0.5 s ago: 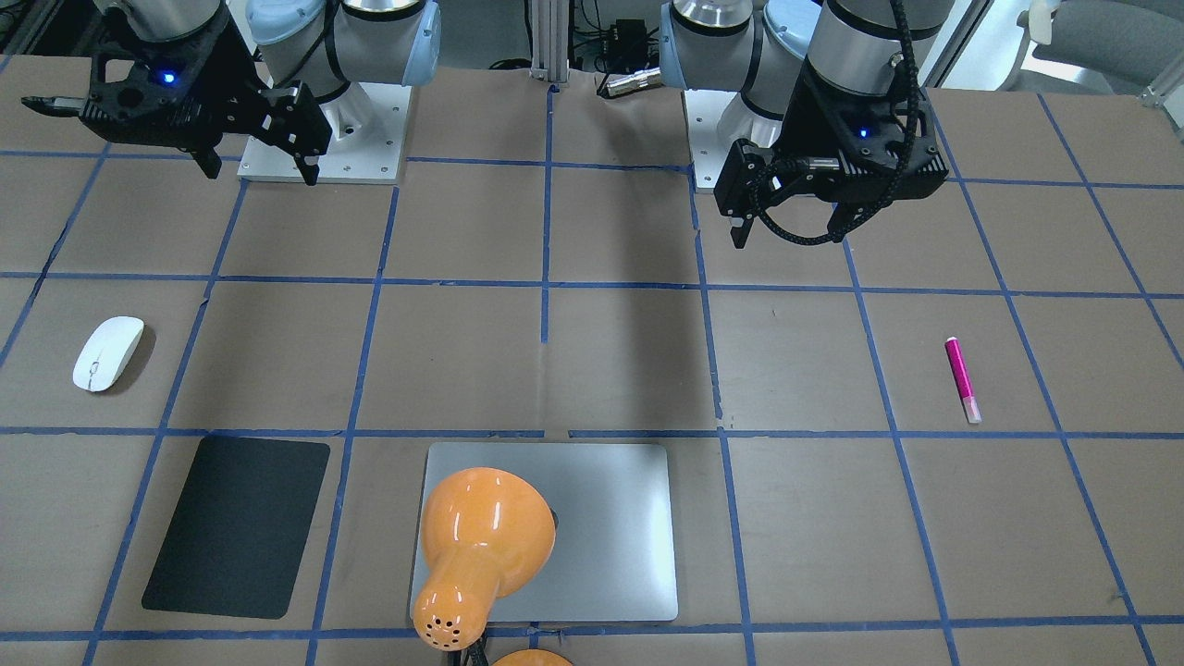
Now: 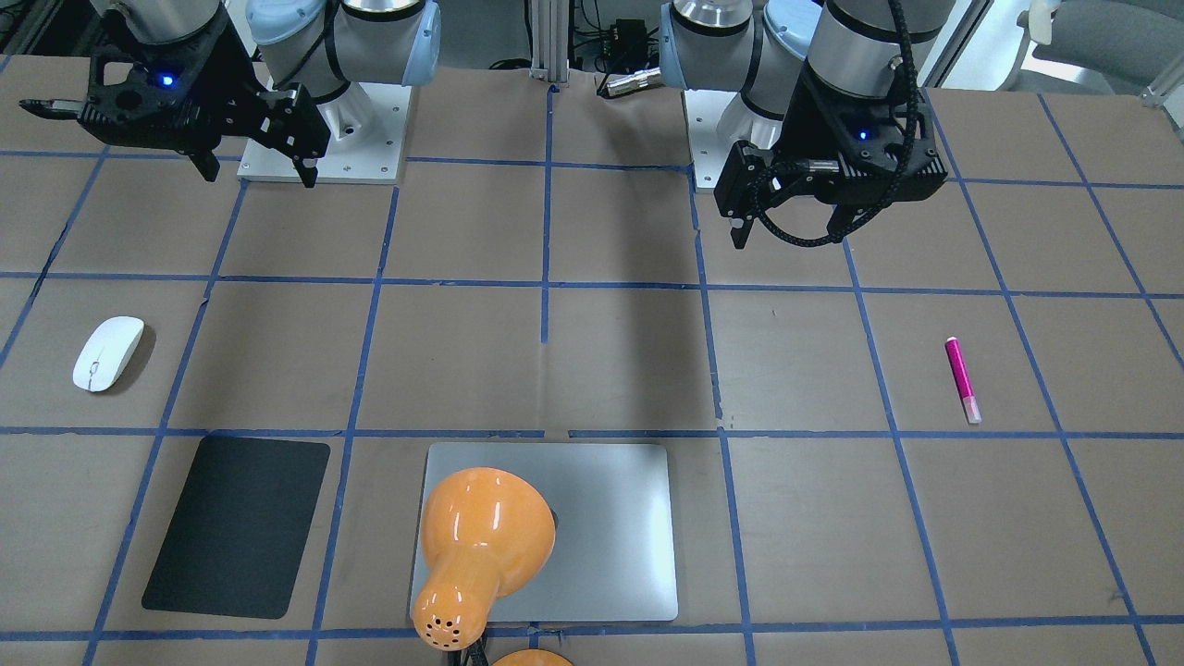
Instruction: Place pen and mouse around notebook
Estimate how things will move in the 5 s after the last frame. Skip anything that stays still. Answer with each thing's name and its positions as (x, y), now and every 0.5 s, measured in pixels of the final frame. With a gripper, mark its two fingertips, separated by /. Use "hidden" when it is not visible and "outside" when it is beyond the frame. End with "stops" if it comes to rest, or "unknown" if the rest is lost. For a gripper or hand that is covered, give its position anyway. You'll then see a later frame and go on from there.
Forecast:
pink pen: (962, 379) (962, 379) (962, 379) (962, 379) (962, 379) (962, 379) (960, 379) (895, 378) (808, 377) (726, 372) (656, 362)
robot's left gripper: (828, 239)/(741, 244) (834, 252)/(748, 255) (896, 302)/(817, 302) (948, 350)/(881, 352) (973, 390)/(912, 382) (987, 395)/(928, 388) (967, 393)/(941, 391) (950, 393)/(939, 392) (867, 394)/(856, 396) (704, 378)/(695, 384) (590, 352)/(585, 361)
robot's right gripper: (310, 181)/(220, 176) (297, 191)/(209, 183) (161, 246)/(76, 228) (105, 309)/(29, 291) (114, 344)/(47, 327) (121, 364)/(58, 348) (125, 374)/(64, 358) (136, 372)/(76, 357) (149, 366)/(90, 351) stops

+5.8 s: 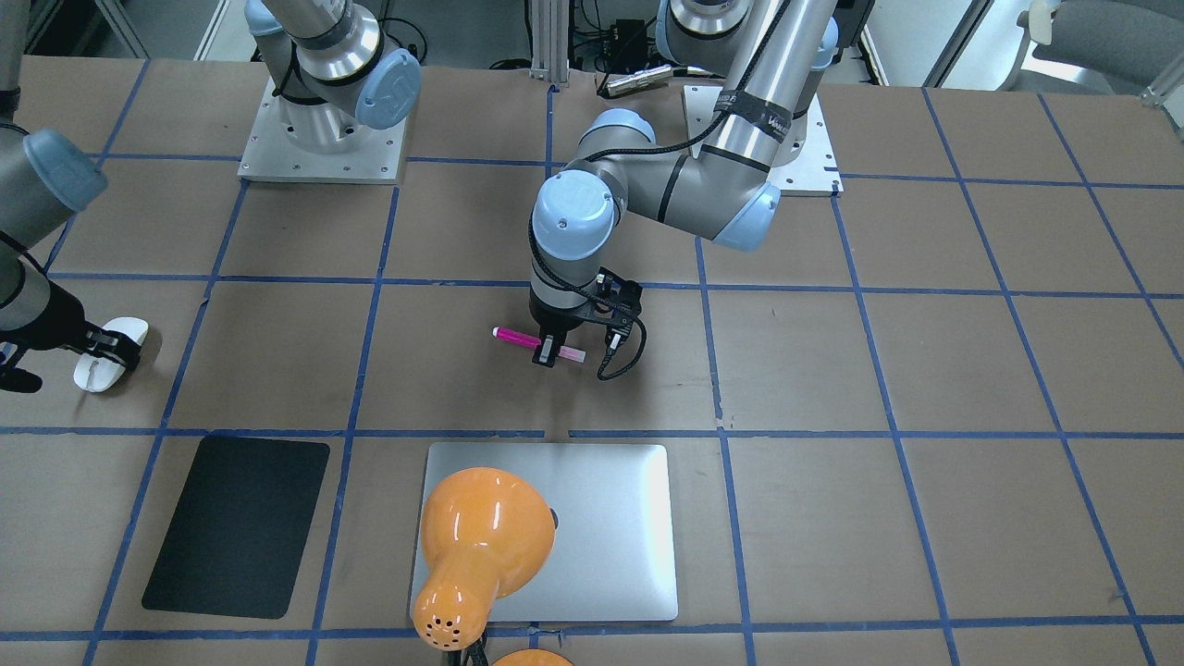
white computer mouse: (111, 353) (97, 387) (90, 422) (133, 462) (177, 503) (217, 539) stops
robot's left gripper: (556, 342)/(552, 355) (589, 333)/(565, 384) (701, 292)/(642, 327) (804, 259)/(720, 255) (824, 257)/(736, 247) stops
robot's right gripper: (134, 365)/(95, 354) (102, 375)/(60, 364) (114, 427)/(67, 421) (174, 501)/(123, 499) (235, 538)/(184, 537) (247, 542)/(198, 541) (255, 541)/(181, 540) (234, 489)/(152, 487) (250, 329)/(160, 327) (290, 228)/(199, 220) (297, 219)/(208, 212)

